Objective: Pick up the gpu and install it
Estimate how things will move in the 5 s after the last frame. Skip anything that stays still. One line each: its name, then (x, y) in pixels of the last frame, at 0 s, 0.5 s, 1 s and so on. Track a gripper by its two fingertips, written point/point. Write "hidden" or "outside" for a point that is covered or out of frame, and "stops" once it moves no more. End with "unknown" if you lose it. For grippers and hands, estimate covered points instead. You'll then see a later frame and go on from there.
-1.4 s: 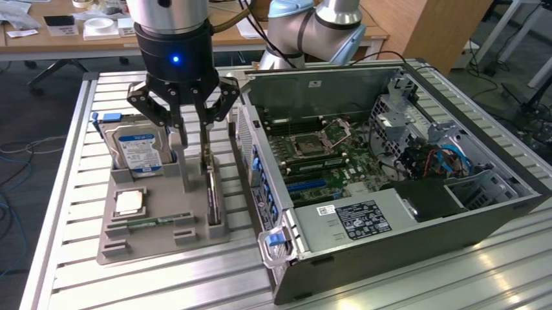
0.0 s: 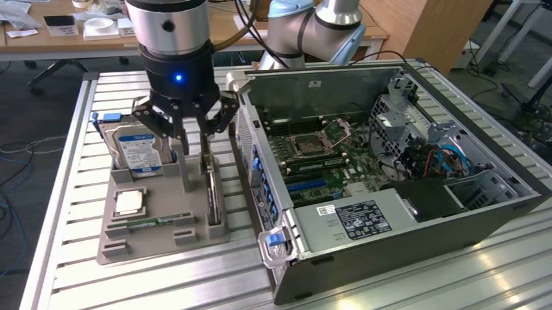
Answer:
gripper: (205, 150)/(188, 151) (207, 151)/(190, 152) (207, 151)/(190, 153) (208, 154)/(191, 155) (210, 155)/(193, 157) (211, 158)/(194, 160) (211, 161)/(195, 163) (212, 164)/(196, 166) stops

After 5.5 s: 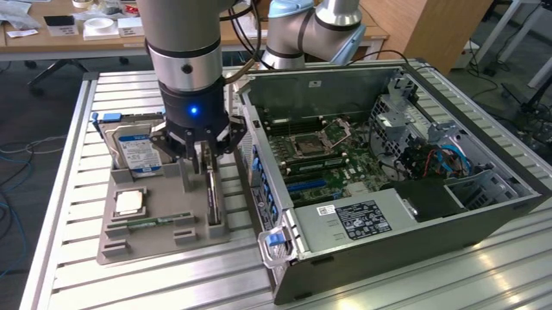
gripper: (215, 168)/(198, 169) (215, 170)/(199, 172) (215, 173)/(199, 175) (216, 175)/(201, 176) (217, 177)/(202, 179) (218, 179)/(202, 181) (218, 182)/(203, 184) (218, 185)/(203, 187) stops

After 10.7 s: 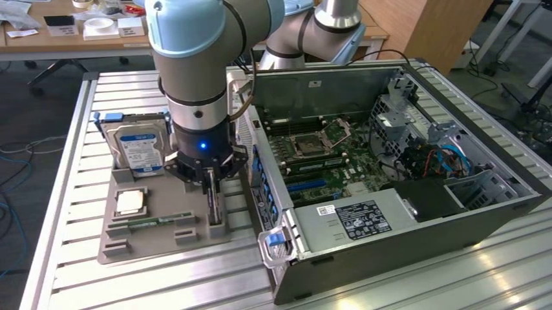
graphics card: (212, 189) (212, 189) (212, 189) (212, 189) (212, 188) (212, 184) (211, 180) (211, 177) (210, 173) (210, 168) (210, 164)
gripper: (217, 189)/(207, 190) (217, 189)/(207, 190) (217, 189)/(207, 190) (217, 189)/(207, 190) (217, 189)/(207, 190) (217, 189)/(207, 190) (217, 187)/(207, 188) (216, 177)/(206, 179) (215, 171)/(205, 173) (215, 166)/(205, 167) (215, 161)/(204, 163)

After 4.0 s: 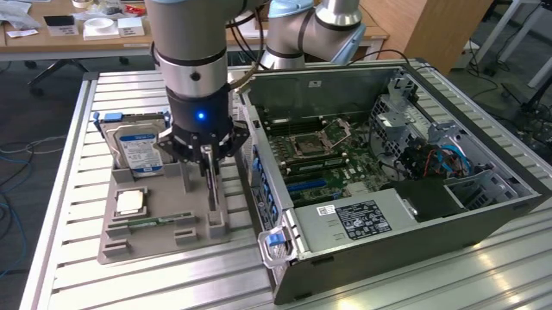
graphics card: (210, 173) (210, 168) (210, 164) (209, 157) (209, 155) (209, 154) (208, 151) (208, 147) (207, 143) (207, 138) (206, 133)
gripper: (215, 171)/(205, 173) (215, 166)/(205, 167) (215, 161)/(204, 163) (214, 155)/(204, 156) (214, 153)/(203, 155) (214, 153)/(203, 154) (214, 149)/(203, 150) (214, 146)/(203, 147) (213, 142)/(202, 143) (213, 138)/(202, 139) (213, 133)/(201, 135)

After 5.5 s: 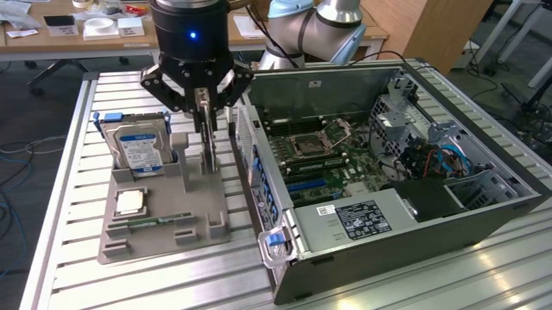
graphics card: (206, 128) (206, 124) (205, 120) (205, 116) (204, 113) (204, 109) (204, 107) (204, 106) (204, 105) (204, 101) (204, 101)
gripper: (212, 128)/(200, 129) (212, 123)/(200, 124) (212, 119)/(199, 120) (211, 115)/(199, 117) (211, 113)/(199, 115) (211, 111)/(198, 112) (211, 108)/(198, 109) (211, 108)/(198, 109) (211, 107)/(198, 108) stops

